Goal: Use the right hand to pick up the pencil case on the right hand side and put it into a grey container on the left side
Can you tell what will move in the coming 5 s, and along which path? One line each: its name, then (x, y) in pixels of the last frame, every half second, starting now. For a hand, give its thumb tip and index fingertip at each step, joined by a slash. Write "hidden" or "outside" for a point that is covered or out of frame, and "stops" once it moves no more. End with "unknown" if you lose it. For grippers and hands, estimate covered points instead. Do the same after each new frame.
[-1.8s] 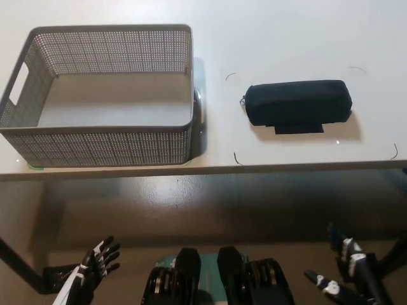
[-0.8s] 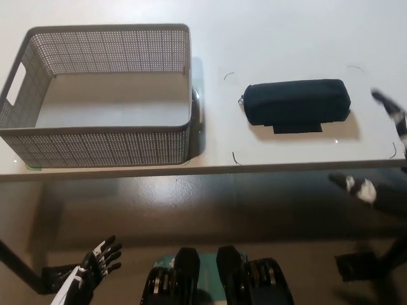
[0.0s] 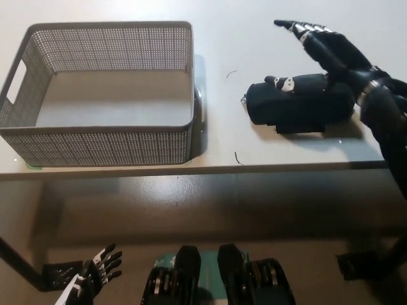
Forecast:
black pencil case: (299, 102) (299, 102) (299, 102) (299, 102) (299, 102) (299, 103) (297, 106) (295, 107) (294, 106) (296, 105) (296, 78)
left robot hand: (89, 261)/(115, 245) (90, 262)/(116, 246) (90, 263)/(116, 246) (91, 263)/(116, 246) (91, 263)/(117, 244) (91, 261)/(118, 242) (91, 256)/(118, 236) (92, 250)/(119, 230) (92, 248)/(119, 227) stops
right robot hand: (265, 79)/(275, 22) (285, 75)/(293, 31) (296, 74)/(302, 36) (289, 81)/(294, 43) (279, 95)/(281, 61) (269, 109)/(270, 81) (265, 118)/(268, 89) (262, 119)/(266, 89) (261, 115)/(266, 87) (262, 103)/(269, 78) (258, 62)/(266, 29)

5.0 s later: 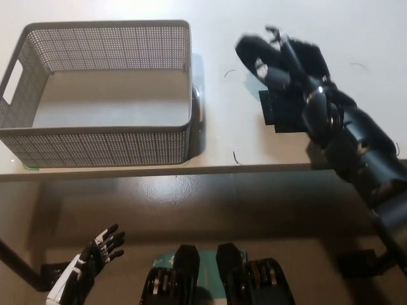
black pencil case: (296, 78) (256, 36) (175, 18) (117, 50) (111, 78) (124, 96) (115, 107) stops
left robot hand: (90, 245)/(117, 225) (89, 249)/(117, 229) (90, 253)/(117, 234) (93, 254)/(119, 234) (94, 255)/(121, 234) (95, 255)/(122, 233) (96, 254)/(122, 233) (96, 258)/(122, 237) (95, 263)/(121, 242) stops
right robot hand: (258, 62)/(266, 29) (207, 18)/(216, 8) (117, 0)/(122, 0) (65, 33)/(65, 12) (65, 57)/(67, 14) (87, 69)/(93, 10) (100, 77)/(110, 11) (140, 73)/(149, 2) (244, 90)/(262, 22) (292, 148)/(322, 87) (274, 239)/(301, 193)

